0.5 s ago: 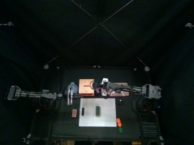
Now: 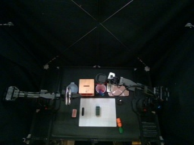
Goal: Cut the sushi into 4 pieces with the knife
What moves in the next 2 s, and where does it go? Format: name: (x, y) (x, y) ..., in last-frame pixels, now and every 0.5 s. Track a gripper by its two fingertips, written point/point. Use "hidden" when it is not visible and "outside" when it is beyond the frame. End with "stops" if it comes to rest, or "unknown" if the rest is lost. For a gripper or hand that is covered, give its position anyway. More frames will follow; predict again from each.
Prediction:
red knife: (99, 84) (100, 92) (100, 96) stops
robot's left gripper: (80, 96)/(80, 96) (80, 92)/(80, 96) (83, 93)/(82, 100) (89, 95)/(89, 102) (92, 94)/(92, 101)
robot's right gripper: (103, 84)/(103, 83) (105, 92)/(105, 91) (107, 96)/(107, 96) (106, 97)/(106, 97) (106, 97)/(106, 97)

